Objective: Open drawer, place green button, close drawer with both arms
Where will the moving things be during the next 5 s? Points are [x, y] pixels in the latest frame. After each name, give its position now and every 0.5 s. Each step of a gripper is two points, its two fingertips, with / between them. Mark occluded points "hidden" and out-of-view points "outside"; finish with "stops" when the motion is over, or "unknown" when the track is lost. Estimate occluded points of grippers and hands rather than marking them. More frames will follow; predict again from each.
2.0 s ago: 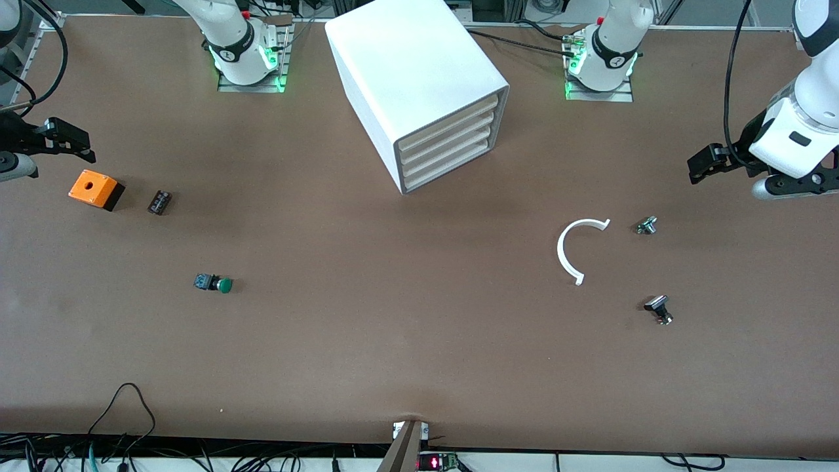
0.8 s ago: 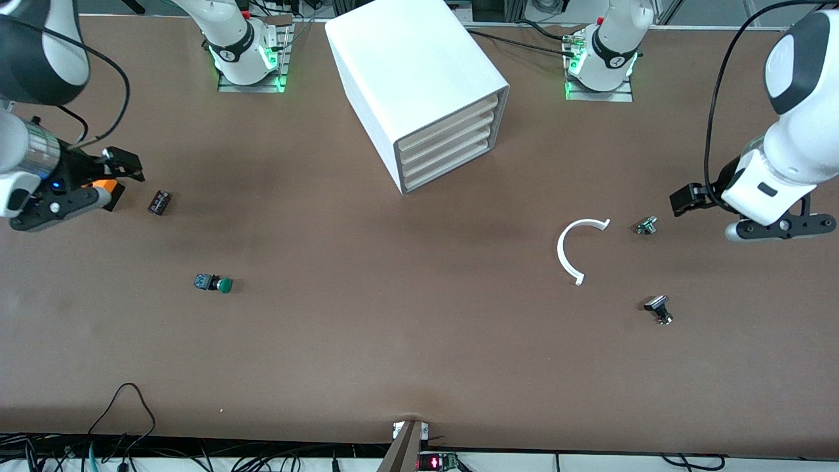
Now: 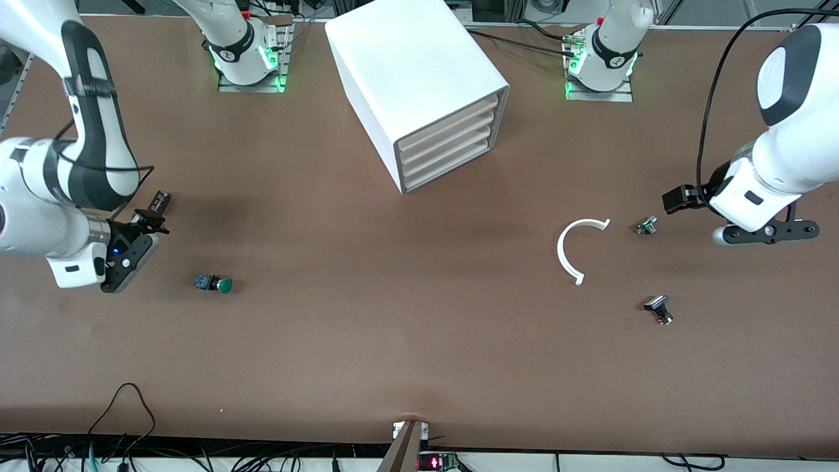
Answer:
green push button: [214, 283] [214, 283] [214, 283] [214, 283] [214, 286] [210, 290] [201, 297] [223, 296] [295, 274] hidden hidden
white cabinet drawer: [446, 156] [446, 156] [446, 156] [446, 156] [446, 156] [446, 156] [446, 156] [446, 156] [451, 162] [458, 169] [465, 176]
robot's left gripper: [669, 209]/[719, 205] [583, 197]/[626, 201] [501, 196]/[534, 200] [452, 185]/[477, 191] [447, 180]/[466, 187] [446, 163]/[461, 171] [436, 146]/[448, 154] [440, 145]/[443, 146] [453, 163]/[456, 164] [470, 188]/[472, 189] [480, 208]/[490, 212]
robot's right gripper: [137, 263]/[163, 232] [169, 287]/[182, 252] [186, 296]/[199, 262] [195, 302]/[204, 269] [204, 298]/[208, 278] [211, 294]/[215, 279] [195, 303]/[201, 286] [210, 298]/[220, 282] [280, 273]/[294, 258] [356, 243]/[372, 231] [389, 228]/[402, 214]

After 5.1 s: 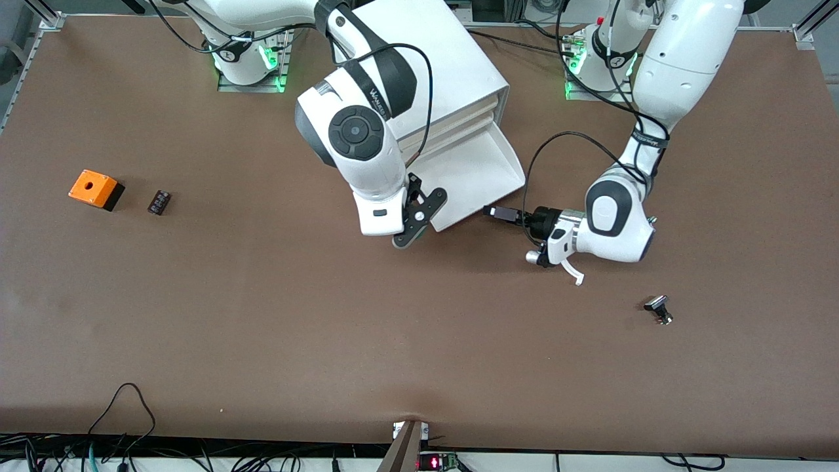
robot's left gripper: [483, 211]/[495, 214] [567, 227]/[596, 235] [647, 212]/[690, 225] [690, 183]/[741, 196] [704, 161]/[759, 167] [703, 165]/[757, 165] [707, 167]/[761, 165] [696, 183]/[748, 181] [679, 215]/[729, 213] [658, 219]/[706, 217] [628, 229]/[674, 224]
robot's right gripper: [392, 226]/[405, 213] [432, 203]/[437, 187] [440, 208]/[441, 192] [457, 208]/[456, 193] [461, 202]/[458, 188] [456, 204]/[452, 186] [465, 208]/[460, 175] [445, 204]/[447, 165] [387, 225]/[400, 184] [308, 248]/[338, 211] [208, 249]/[250, 217]

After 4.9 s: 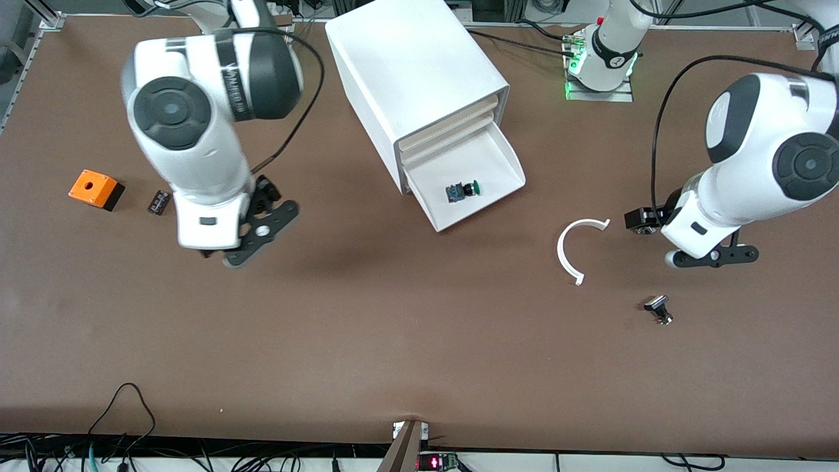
green push button: [463, 191] [463, 191] [463, 191] [463, 191] [463, 191] [451, 170] [442, 156] hidden hidden hidden hidden
white cabinet drawer: [465, 177] [465, 177] [465, 177] [465, 177] [465, 177] [455, 165] [447, 158] stops
robot's left gripper: [632, 224]/[678, 220] [591, 251]/[630, 241] [535, 267]/[569, 253] [498, 261]/[528, 246] [473, 228]/[503, 214] [464, 194]/[494, 179] [450, 175]/[480, 161] [445, 163]/[475, 151] [448, 168]/[478, 155] [516, 218]/[548, 202] [604, 193]/[647, 186]
robot's right gripper: [224, 248]/[264, 215] [142, 249]/[194, 222] [99, 240]/[154, 215] [61, 229]/[108, 206] [61, 213]/[106, 193] [67, 202]/[113, 185] [54, 195]/[103, 183] [53, 195]/[102, 183] [37, 178]/[90, 166] [49, 178]/[100, 167] [58, 183]/[108, 171]

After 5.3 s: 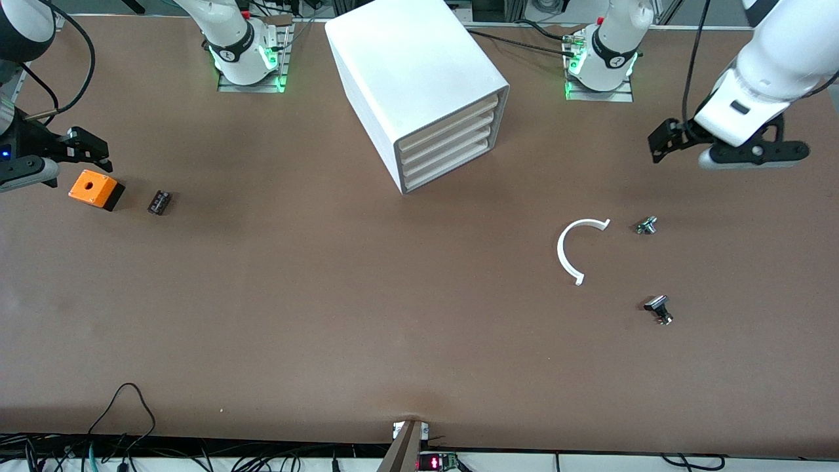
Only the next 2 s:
robot's left gripper: [654, 161]/[705, 158] [681, 167]/[735, 163] [695, 177]/[749, 173] [699, 180]/[753, 175] [702, 180]/[756, 175]

